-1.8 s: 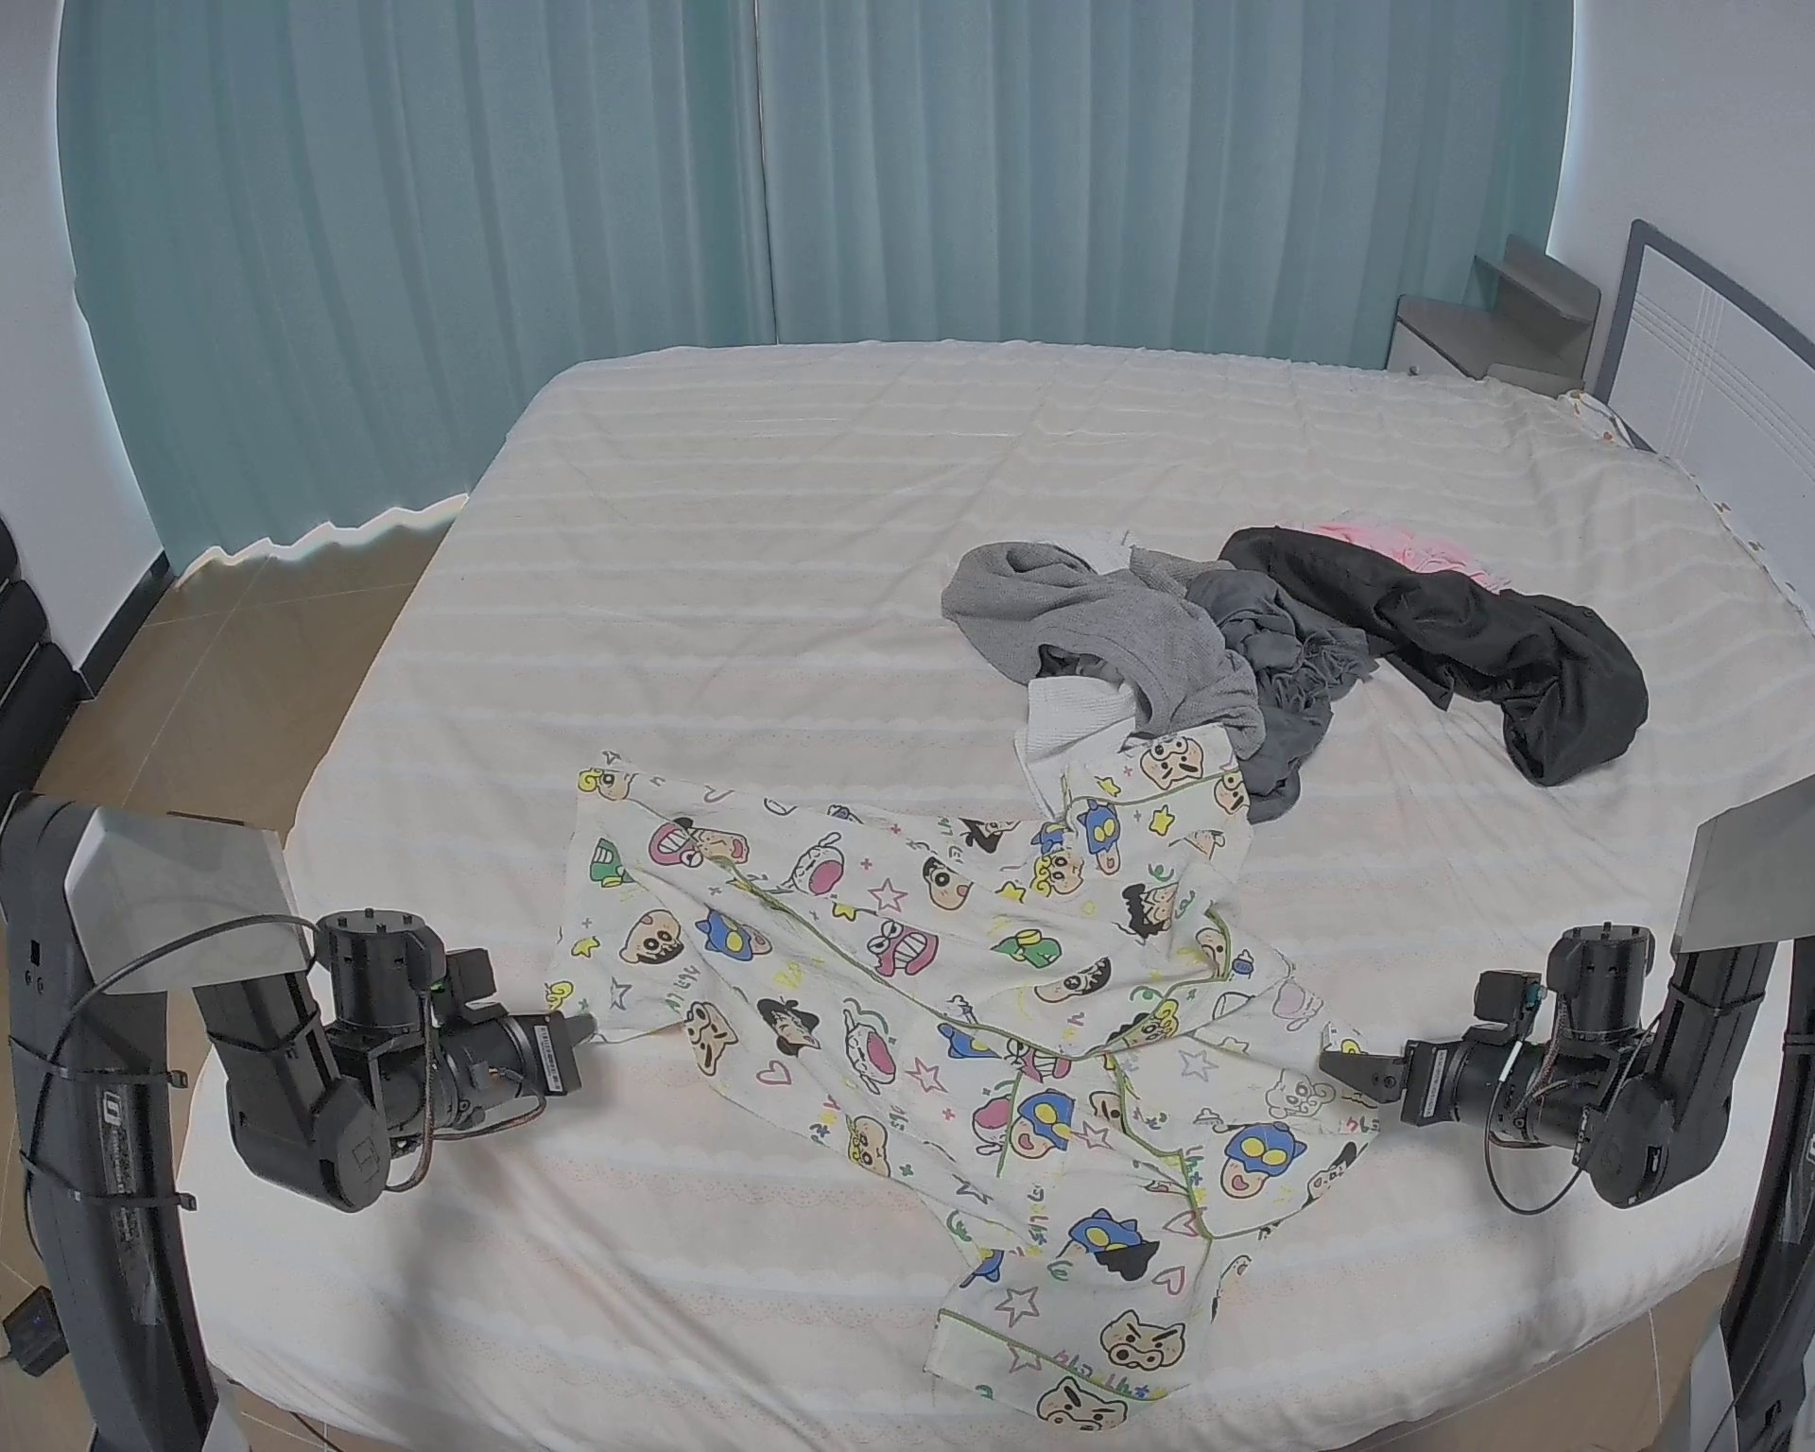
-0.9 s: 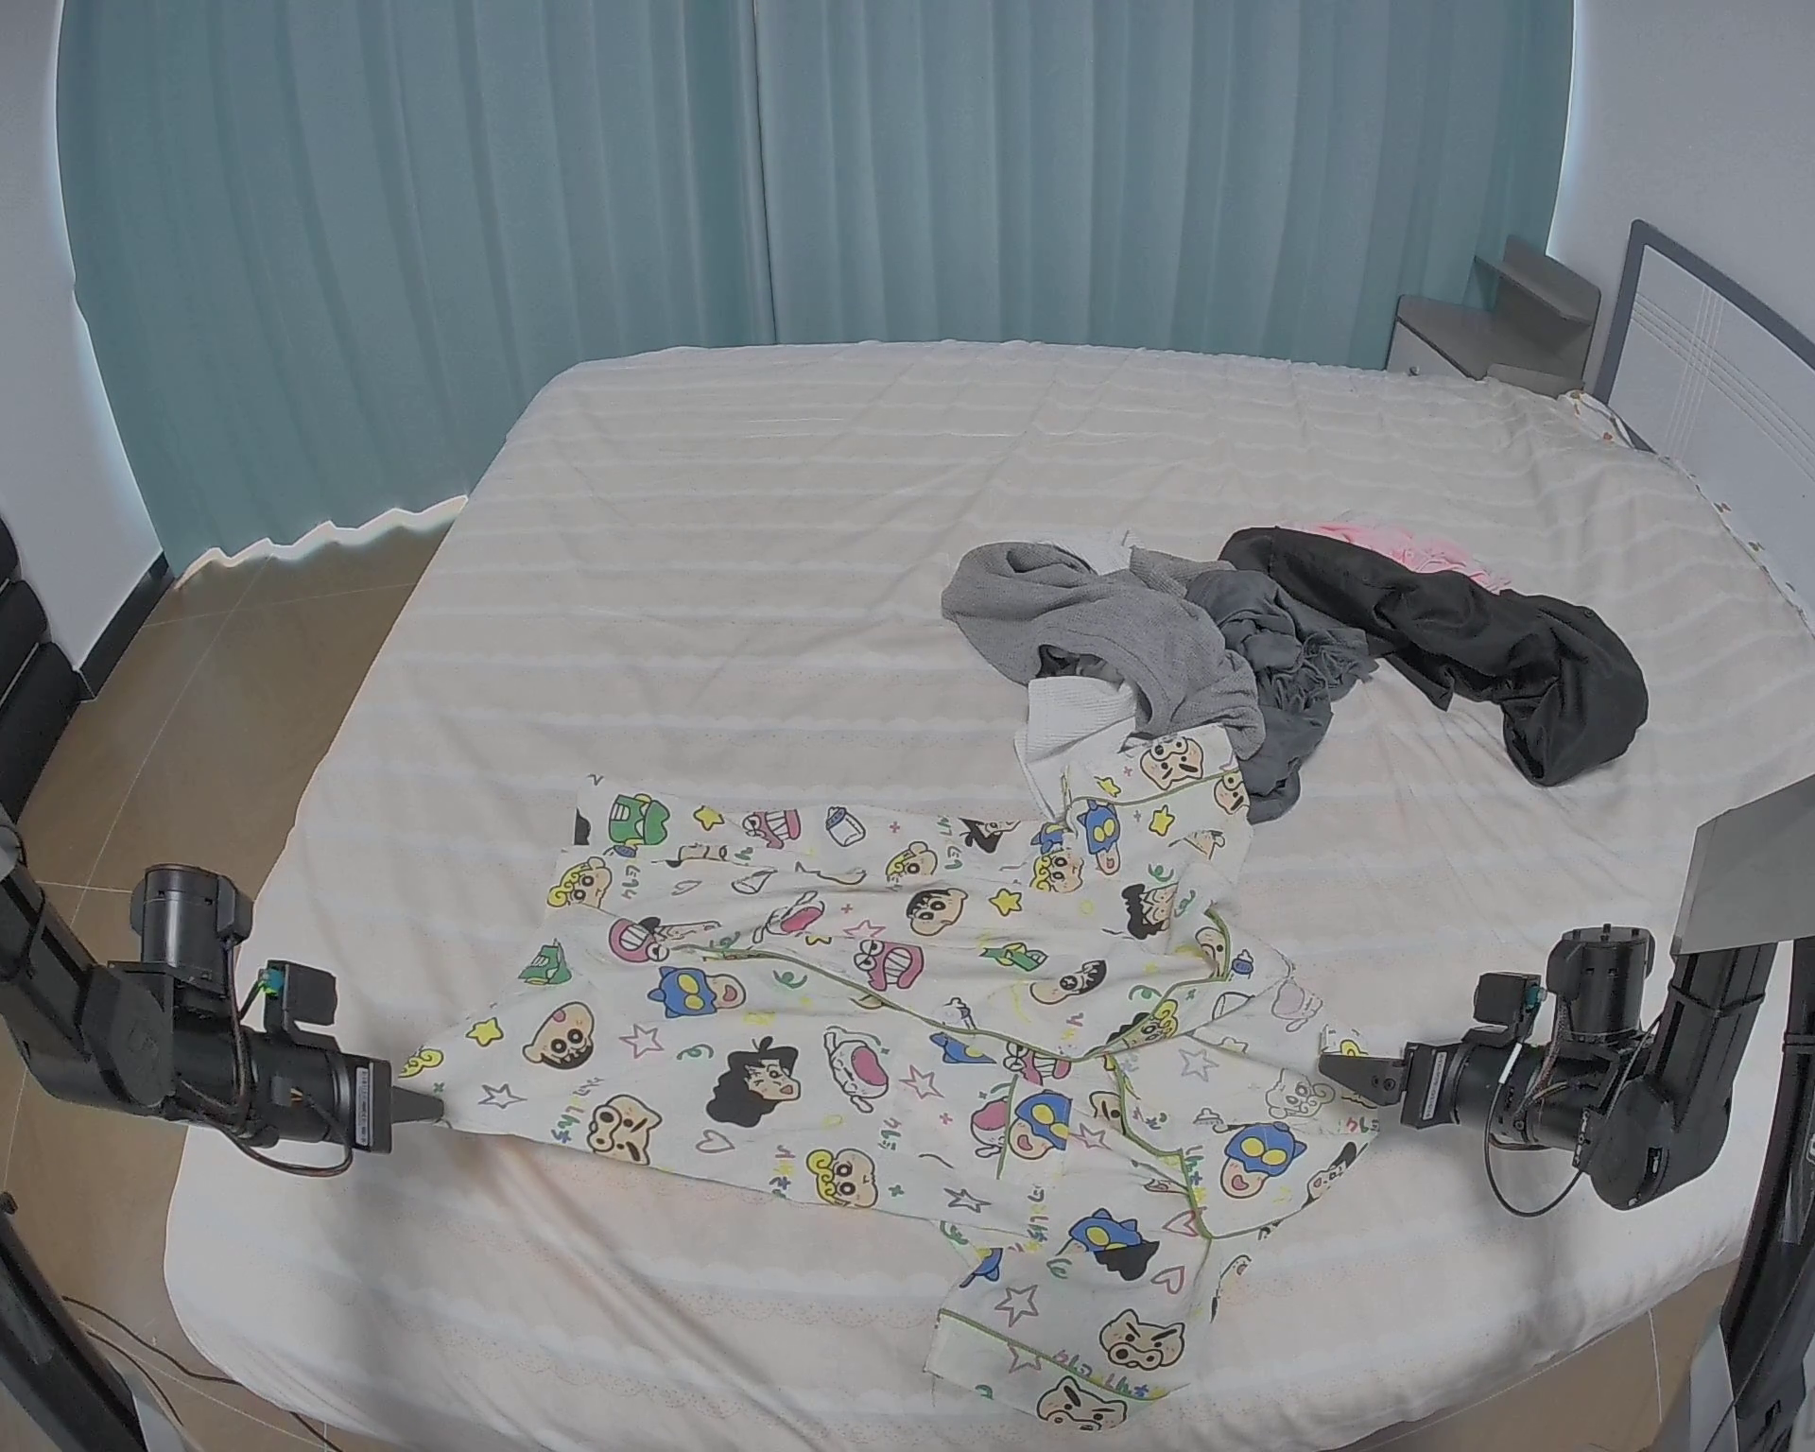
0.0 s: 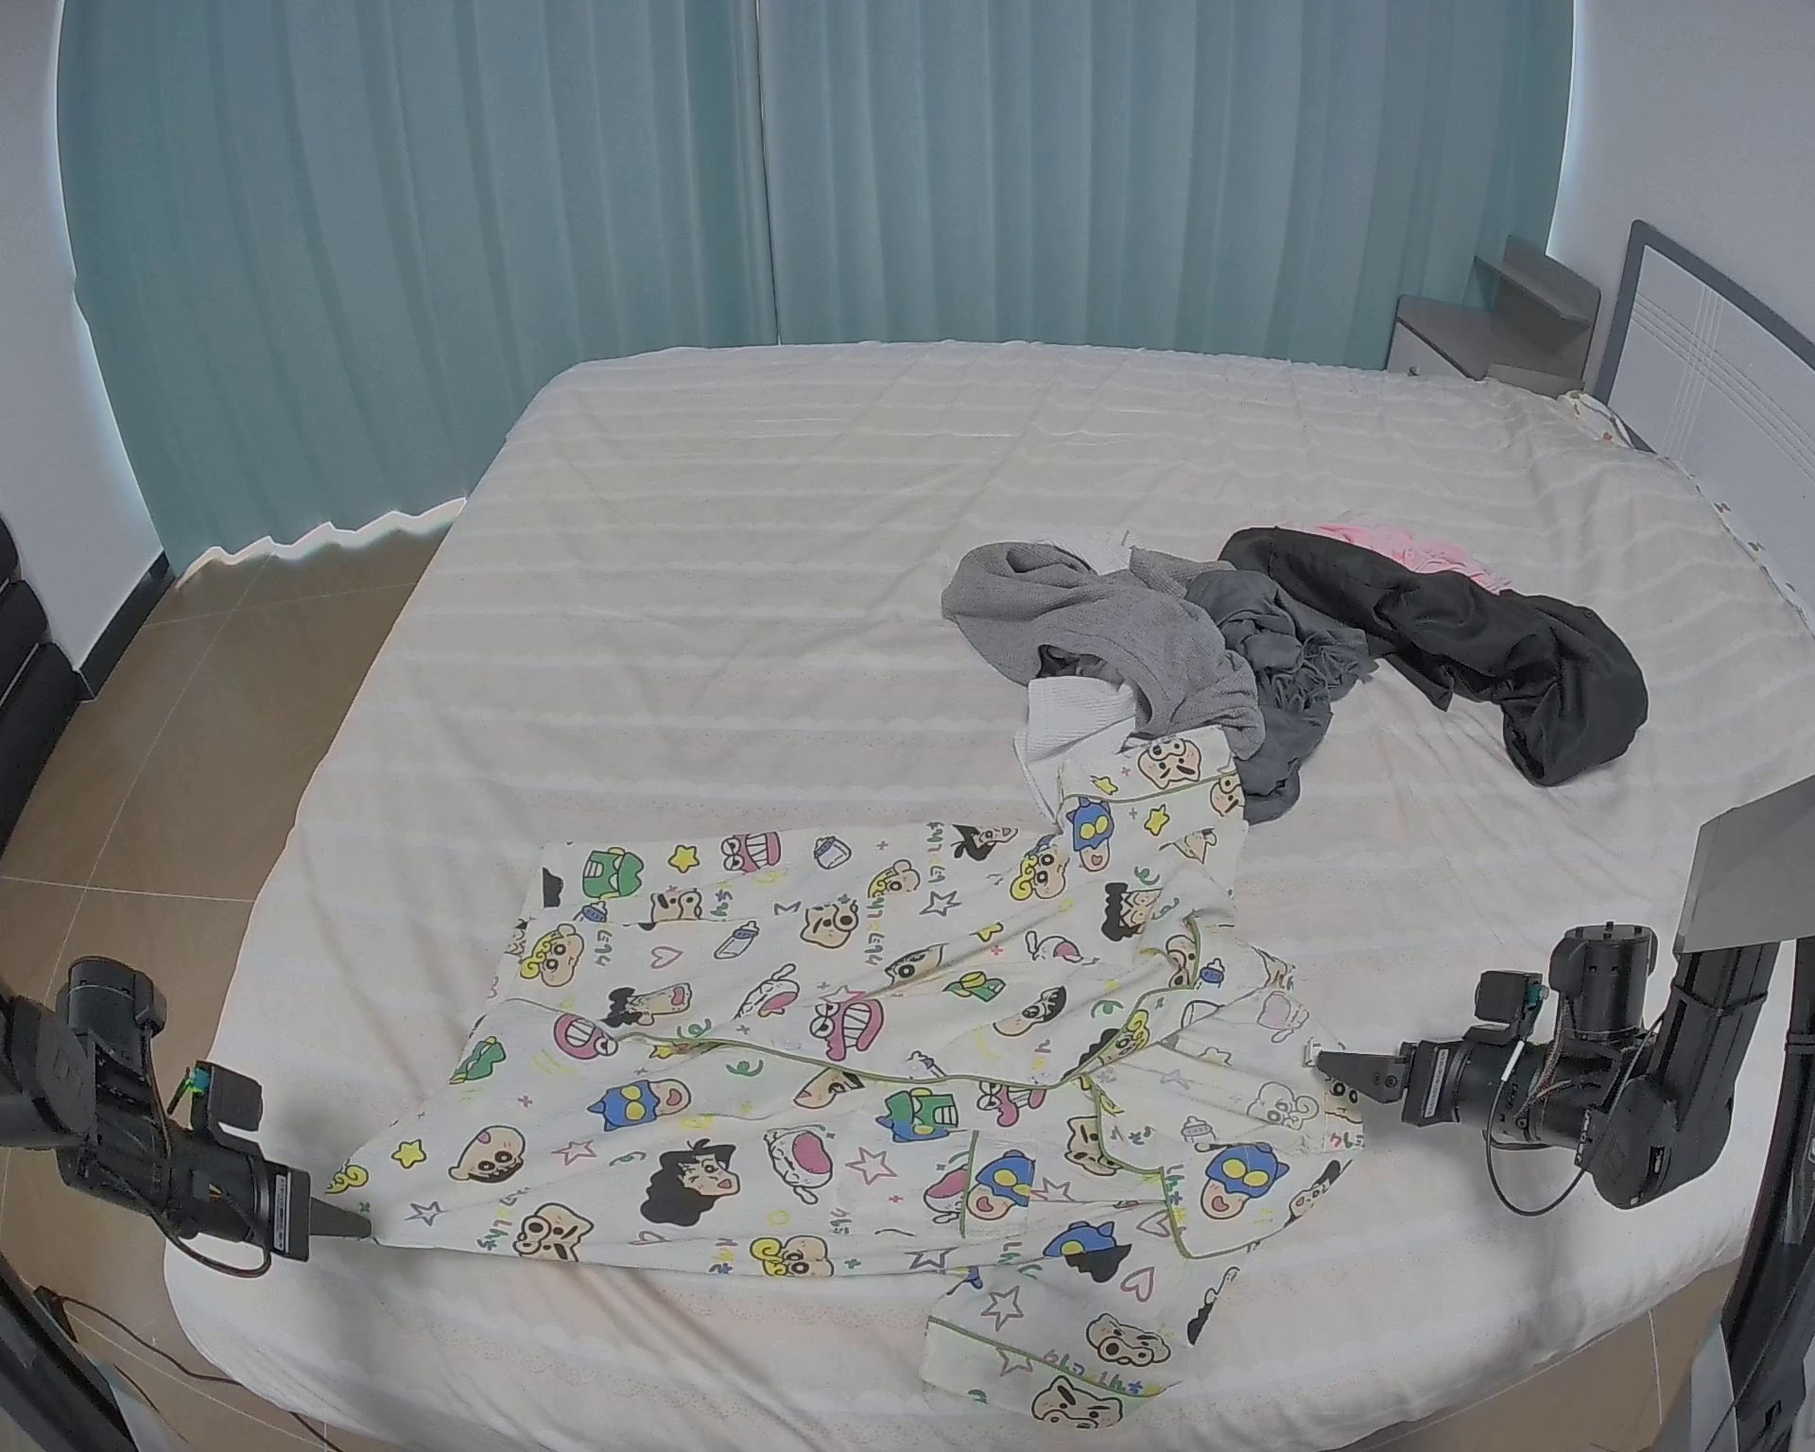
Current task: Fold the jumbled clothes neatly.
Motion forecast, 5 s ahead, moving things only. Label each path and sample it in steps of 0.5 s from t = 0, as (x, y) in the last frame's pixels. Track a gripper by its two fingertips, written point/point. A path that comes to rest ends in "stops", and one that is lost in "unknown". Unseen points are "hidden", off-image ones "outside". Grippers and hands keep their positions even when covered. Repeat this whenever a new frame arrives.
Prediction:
white cartoon-print pajama shirt: (913, 1078) (910, 1082) (907, 1086) (907, 1086) (907, 1086) (907, 1086) (907, 1086) (903, 1082) (888, 1065) (875, 1051) (874, 1050)
robot's left gripper: (363, 1224)/(367, 1225) (368, 1281)/(382, 1286) (327, 1216)/(408, 1232) (374, 961)/(470, 934) (481, 875)/(582, 831) (498, 884)/(598, 845) (517, 903)/(616, 866) (558, 883)/(563, 881) (529, 784)/(534, 781) (510, 717)/(515, 715) (461, 746)/(552, 696)

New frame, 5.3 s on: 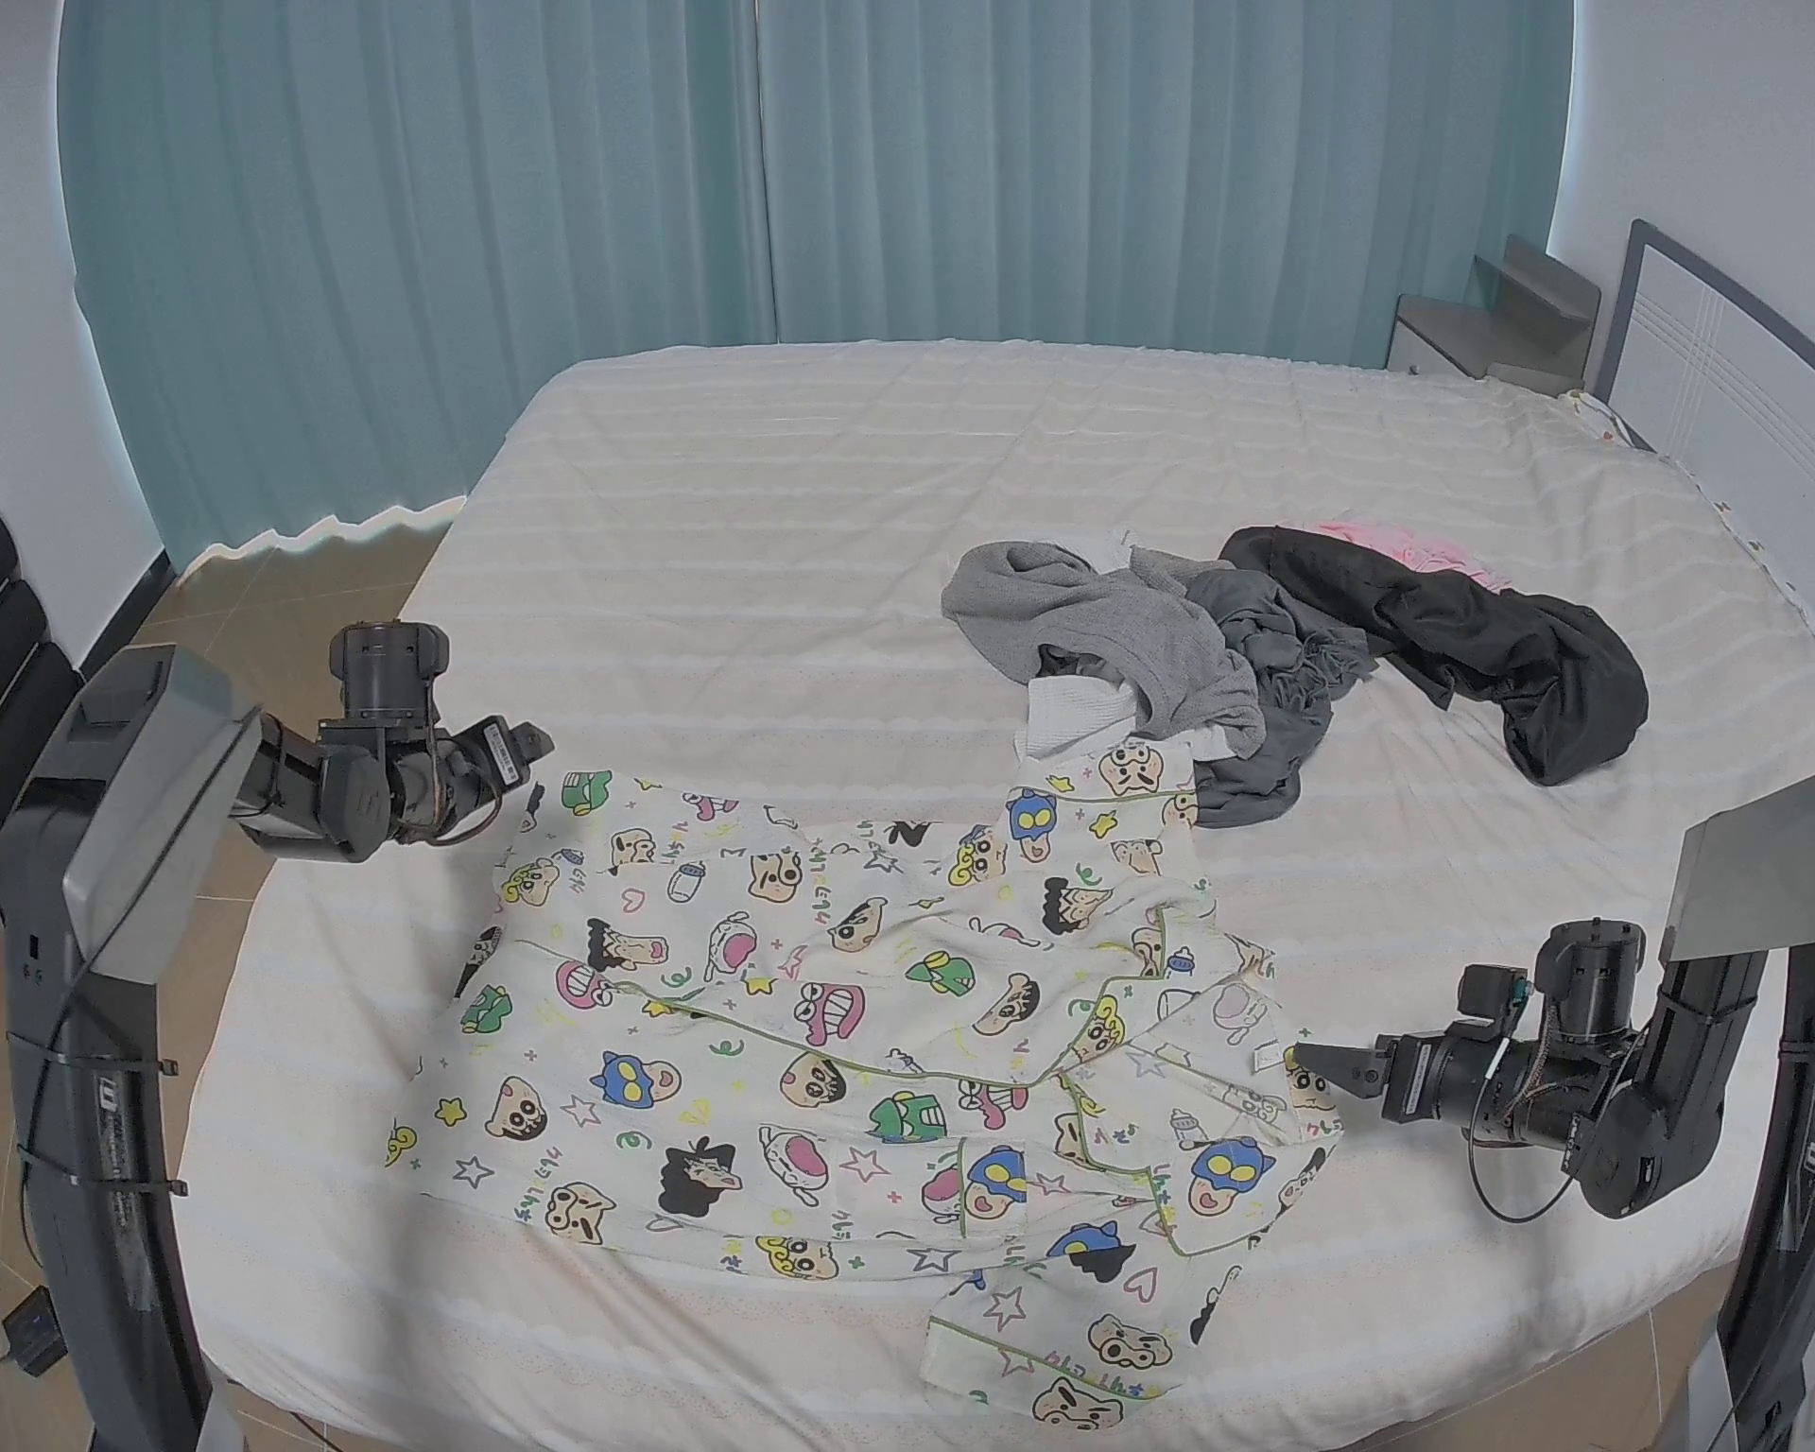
white cartoon-print pajama shirt: (874, 1052) (874, 1012) (874, 973) (874, 966) (874, 958) (874, 953) (874, 954) (874, 957) (874, 966) (875, 986) (871, 996)
robot's left gripper: (449, 801)/(544, 750) (428, 960)/(529, 895) (438, 1139)/(520, 1049) (440, 1131)/(517, 1039) (459, 1082)/(518, 1001) (483, 1023)/(485, 1018) (478, 1033)/(481, 1028) (478, 1032)/(481, 1028) (482, 1046)/(485, 1041) (461, 1112)/(464, 1109) (469, 1169)/(473, 1166)
robot's right gripper: (1299, 1049)/(1379, 1044) (1300, 1043)/(1381, 1035) (1276, 1071)/(1361, 1052) (1240, 1123)/(1329, 1094) (1182, 1179)/(1273, 1143) (1114, 1250)/(1207, 1211) (1072, 1278)/(1174, 1245) (1008, 1246)/(1117, 1223) (1109, 1254)/(1114, 1253) (1175, 1330)/(1181, 1328) (1151, 1367)/(1229, 1340)

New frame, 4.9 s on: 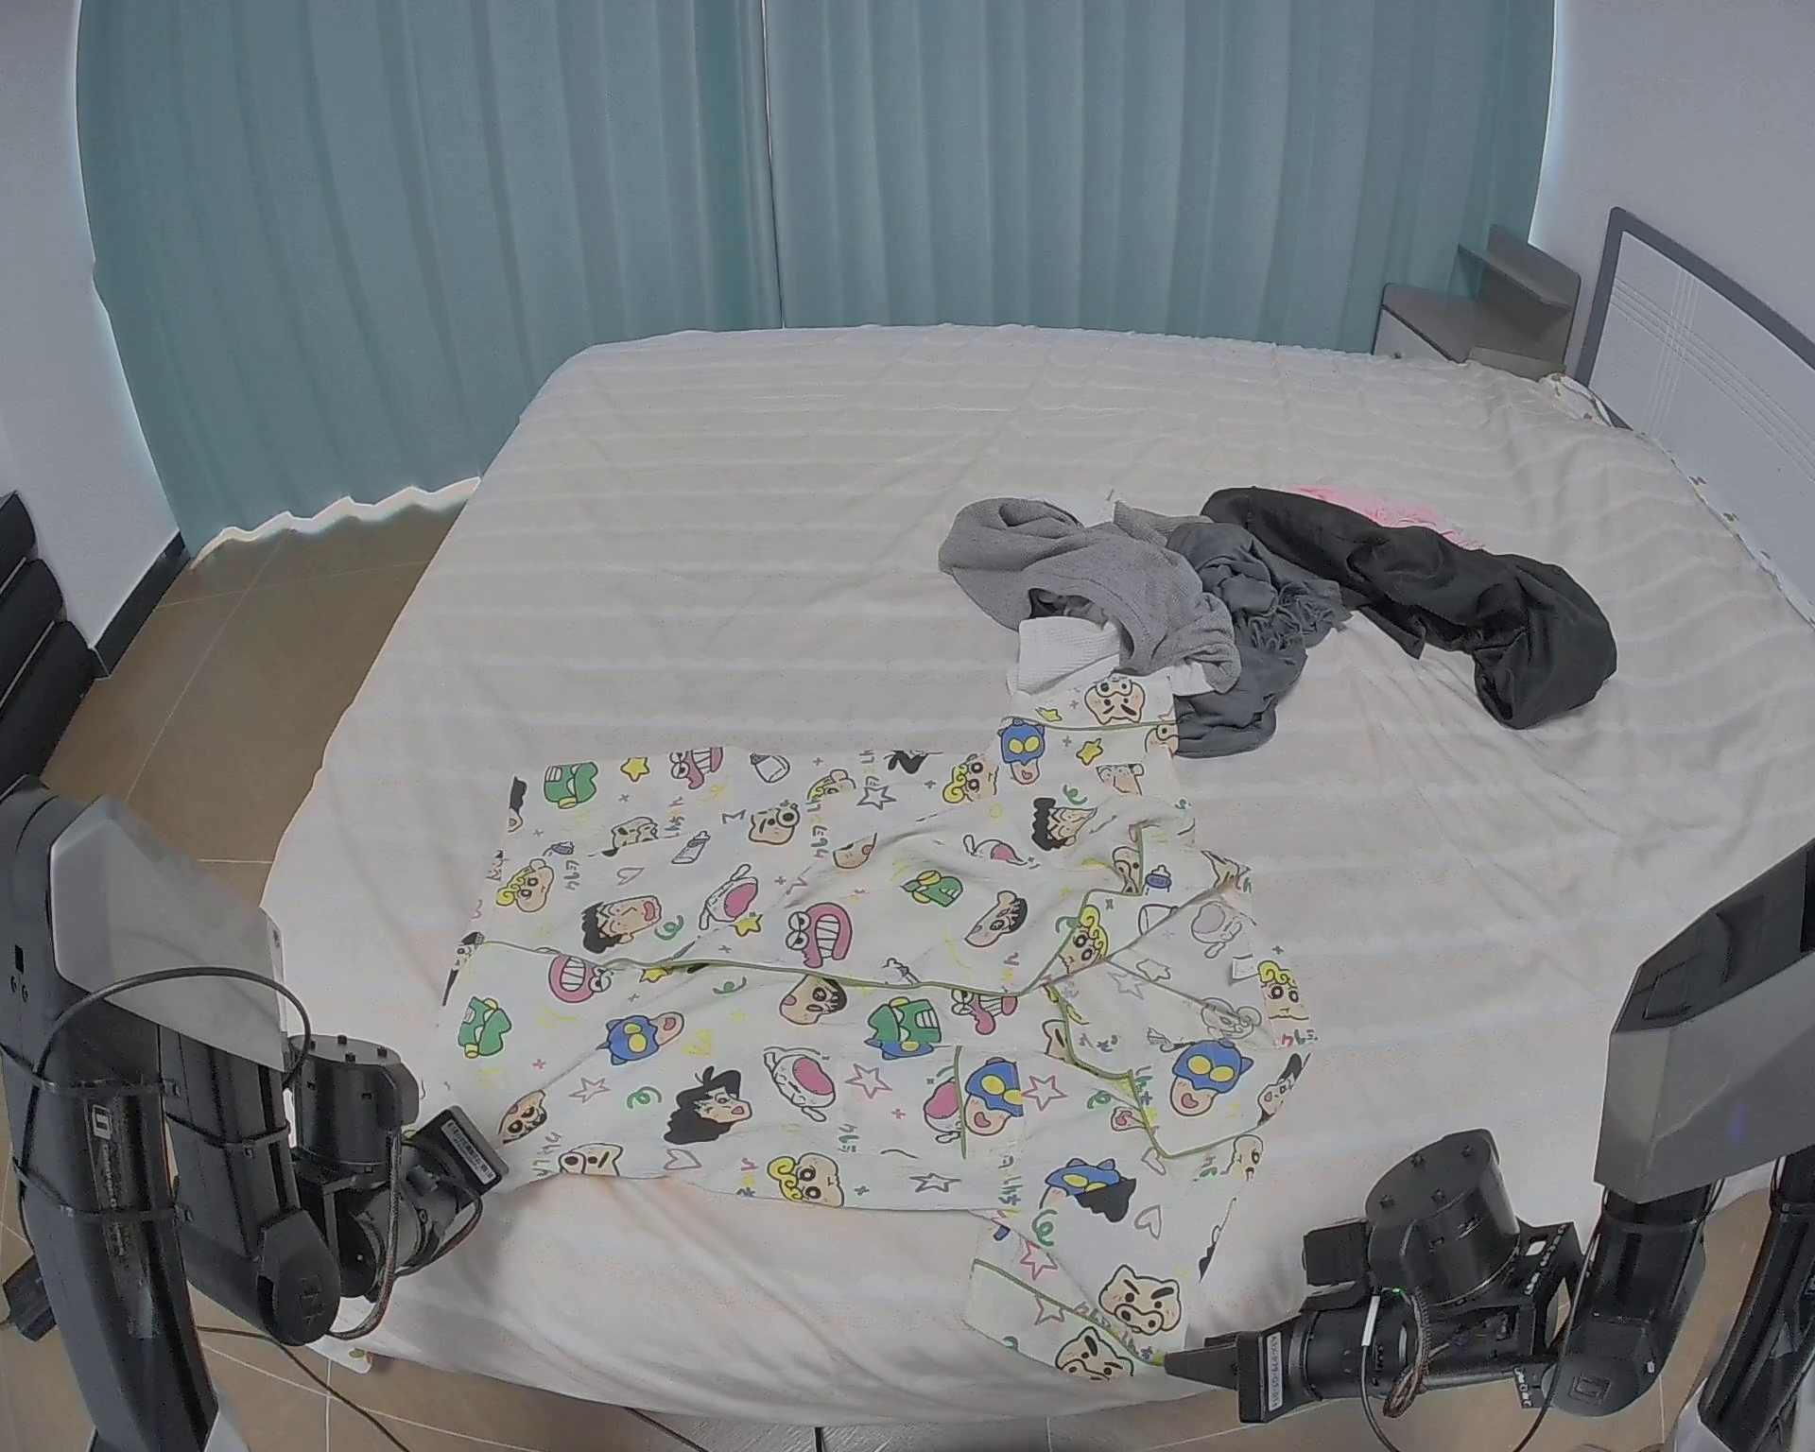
white cartoon-print pajama shirt: (871, 995) (871, 998) (871, 998) (871, 1008) (872, 1028) stops
robot's left gripper: (464, 1155)/(468, 1152) (469, 1169)/(473, 1166) (476, 1176)/(480, 1173) (474, 1193)/(478, 1191) (465, 1218)/(470, 1216) (407, 1214)/(502, 1166) (322, 1073)/(390, 996) (375, 1054)/(445, 996) (423, 1038)/(497, 989) (431, 1048)/(505, 1000) (445, 1054)/(486, 1031)
robot's right gripper: (1173, 1359)/(1208, 1346) (1103, 1333)/(1218, 1305) (1066, 1293)/(1163, 1278) (1155, 1305)/(1160, 1304) (1215, 1360)/(1220, 1358) (1161, 1386)/(1279, 1346) (1202, 1268)/(1322, 1248) (1222, 1111)/(1331, 1120) (1232, 1112)/(1335, 1126) (1227, 1135)/(1331, 1146) (1225, 1144)/(1329, 1155)

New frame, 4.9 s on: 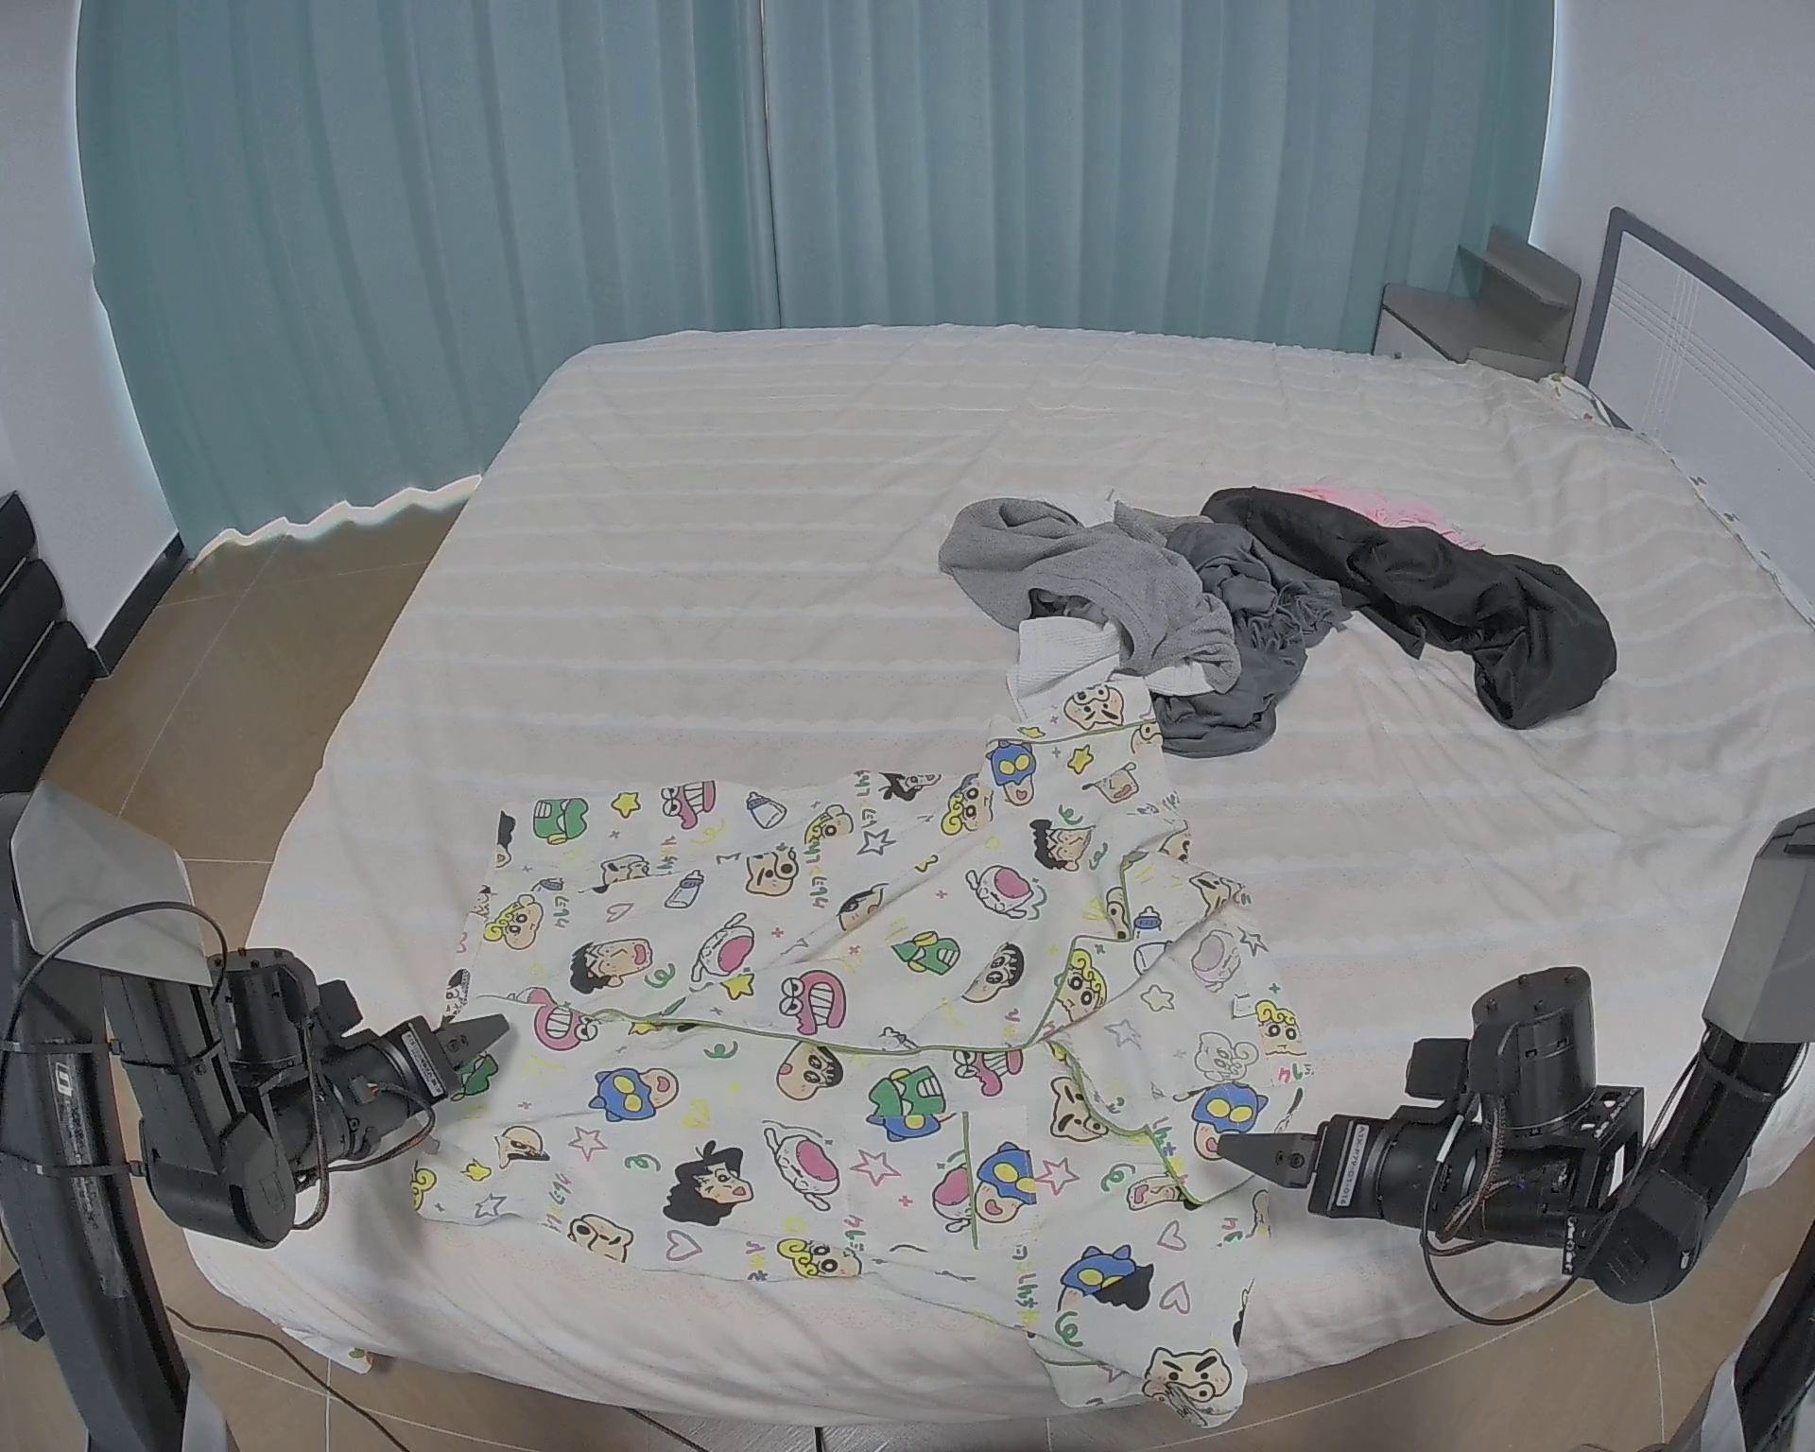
white cartoon-print pajama shirt: (874, 1038) (868, 1035) (862, 1032) (862, 1032) (858, 1099) (854, 1173) (854, 1183) (854, 1183) (869, 1155) stops
robot's left gripper: (433, 1060)/(500, 1021) (441, 1022)/(444, 1020) (427, 1007)/(438, 1001) (386, 1009)/(464, 963) (387, 1000)/(465, 953) (393, 1003)/(471, 955) (401, 1015)/(479, 967) stops
robot's right gripper: (1225, 1143)/(1329, 1154) (1225, 1145)/(1329, 1156) (1225, 1121)/(1327, 1135) (1240, 1045)/(1338, 1070) (1243, 962)/(1341, 996) (1185, 840)/(1287, 885) (1132, 809)/(1231, 853) (1102, 832)/(1176, 863) (1148, 800)/(1155, 803) (1155, 760)/(1164, 765) (1127, 812)/(1226, 858)

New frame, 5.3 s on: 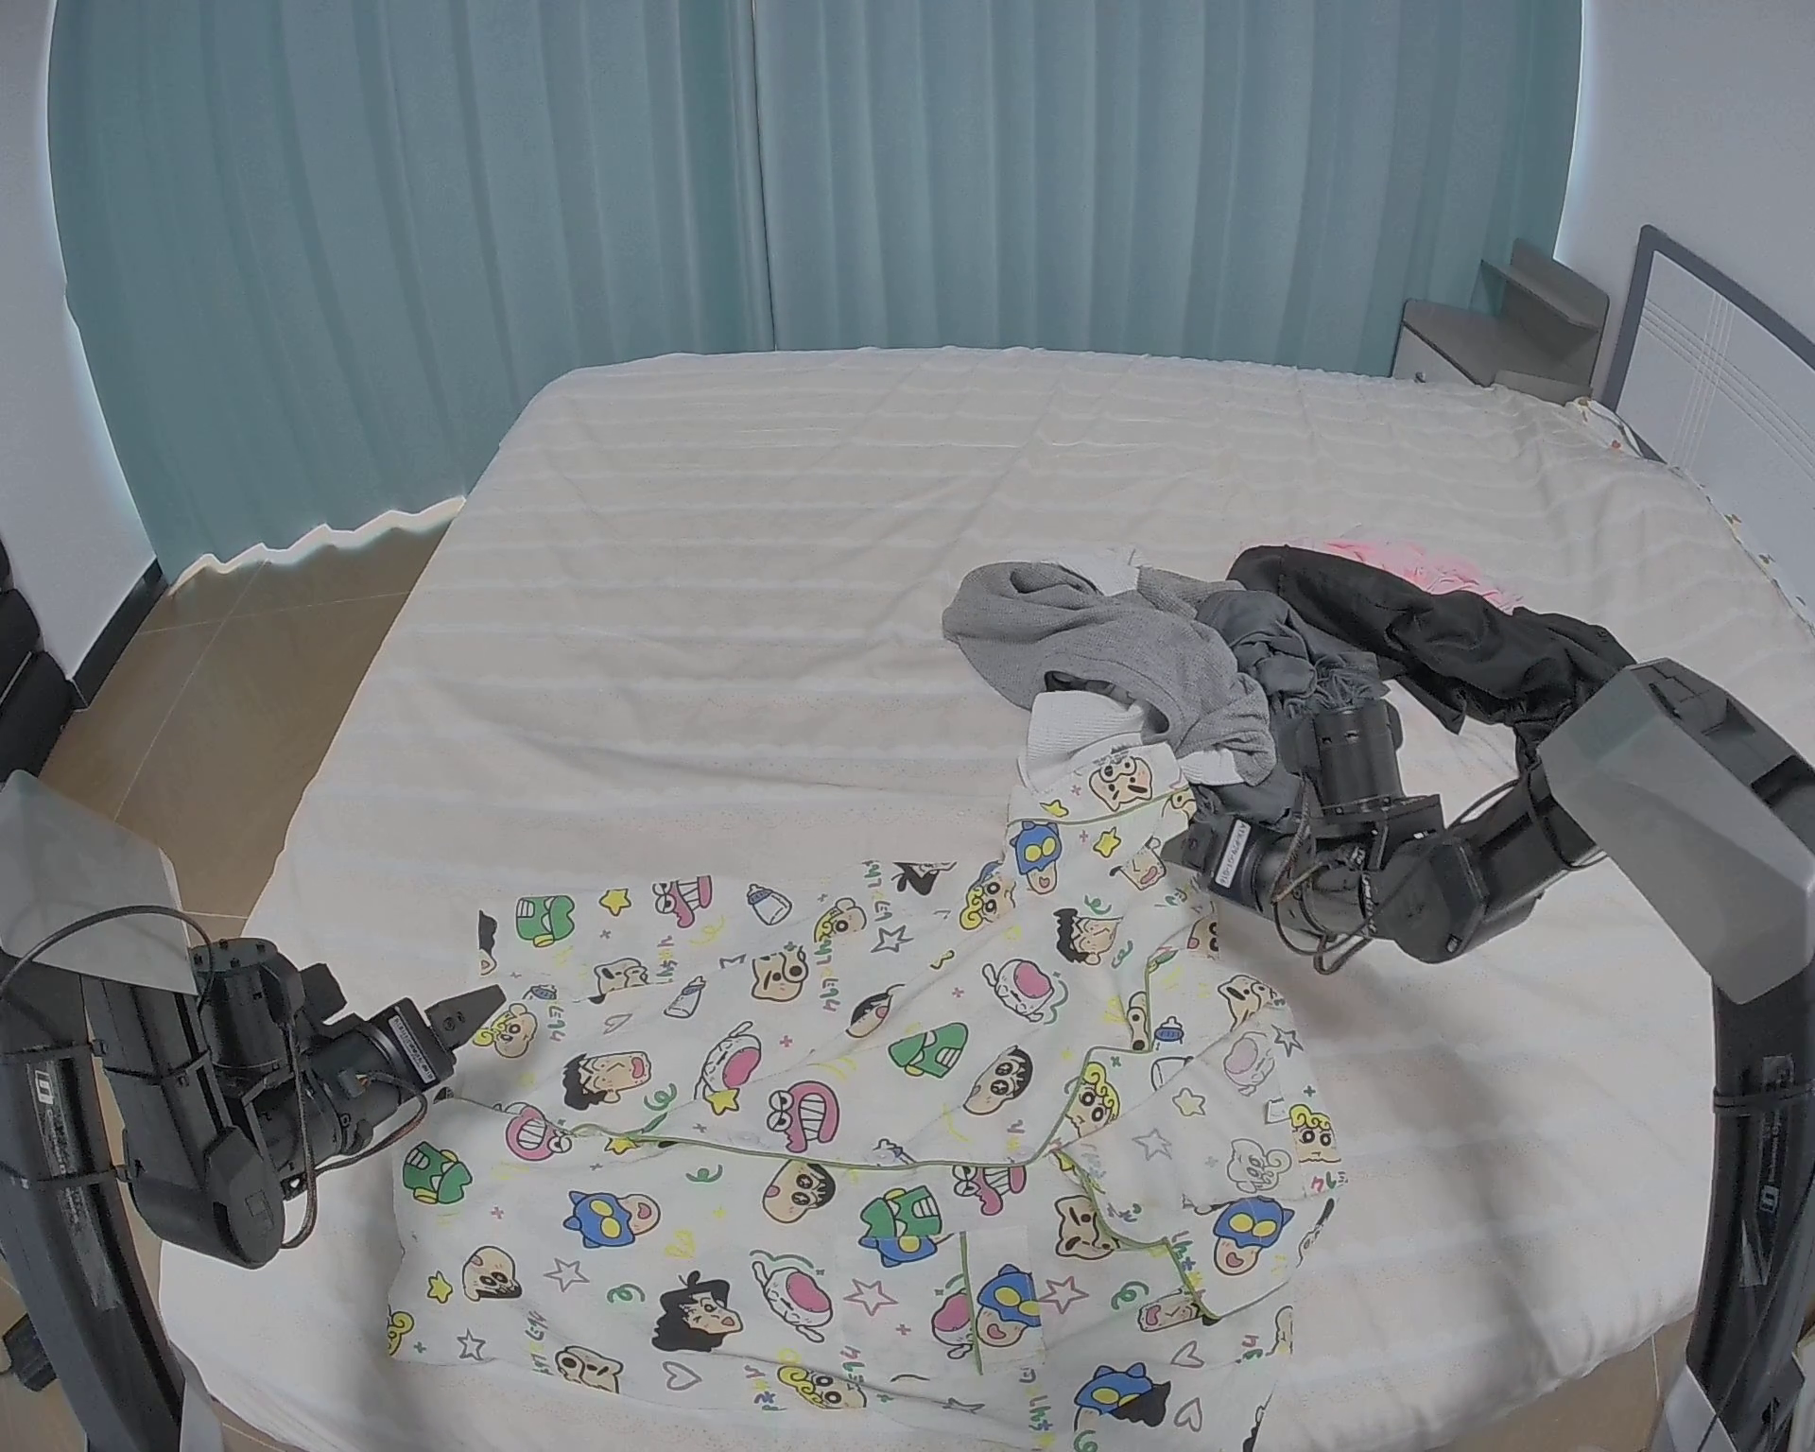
white cartoon-print pajama shirt: (879, 1149) (879, 1052) (879, 978) stops
robot's left gripper: (414, 1039)/(494, 992) (419, 1091)/(495, 1034) (408, 1179)/(474, 1098) (434, 1205)/(507, 1126) (435, 1169)/(494, 1076) (450, 1134)/(453, 1129) (432, 1137)/(435, 1133) (437, 1142)/(440, 1138) (440, 1144)/(443, 1140) (439, 1145)/(442, 1141) (446, 1171)/(451, 1168)
robot's right gripper: (1170, 851)/(1272, 897) (1226, 1005)/(1333, 1040) (1234, 1073)/(1330, 1108) (1216, 1096)/(1314, 1125) (1207, 1106)/(1303, 1130) (1191, 1144)/(1290, 1162) (1160, 1224)/(1267, 1223) (1137, 1333)/(1250, 1289) (1107, 1350)/(1219, 1300) (1176, 1320)/(1181, 1319) (1169, 1315)/(1174, 1313)

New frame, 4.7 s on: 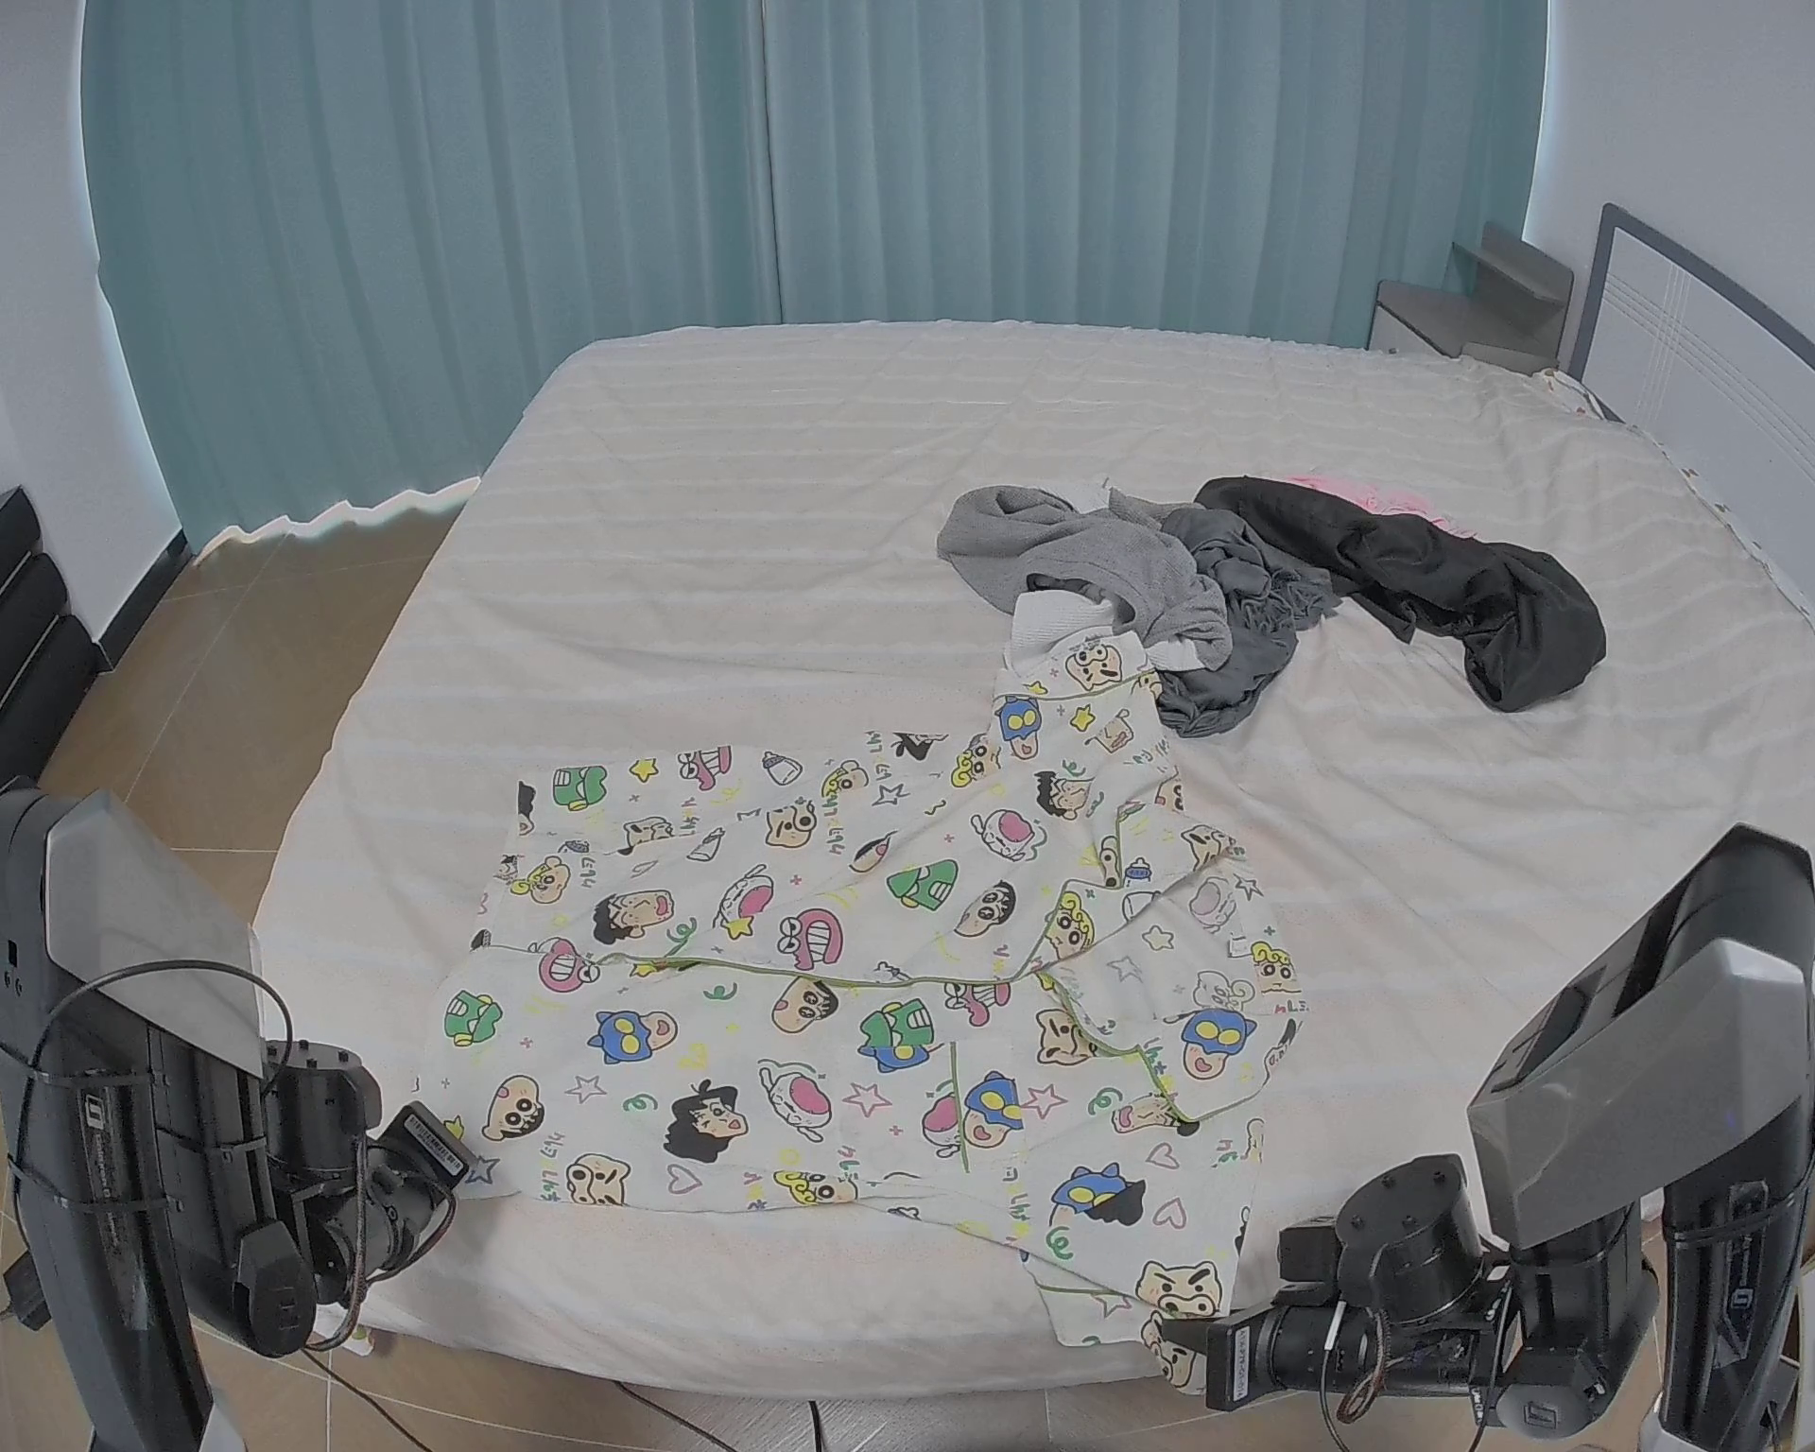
white cartoon-print pajama shirt: (874, 976) (870, 983) (862, 1007) (862, 1046) (859, 1038) (882, 975) (887, 952) stops
robot's left gripper: (445, 1154)/(448, 1150) (437, 1169)/(441, 1166) (428, 1217)/(433, 1215) (415, 1254)/(421, 1253) (417, 1168)/(423, 1166) (434, 1029)/(439, 1027) (470, 946)/(475, 943) (457, 951)/(519, 895) (404, 976)/(497, 911) (407, 1000)/(499, 990) (438, 1027)/(445, 1027)
robot's right gripper: (1172, 1327)/(1177, 1326) (1181, 1333)/(1186, 1332) (1197, 1353)/(1202, 1351) (1220, 1410)/(1225, 1408) (1214, 1309)/(1219, 1307) (1224, 1092)/(1229, 1092) (1210, 987)/(1214, 988) (1201, 990)/(1232, 997) (1184, 968)/(1280, 996) (1188, 969)/(1282, 1002) (1183, 989)/(1278, 1019)

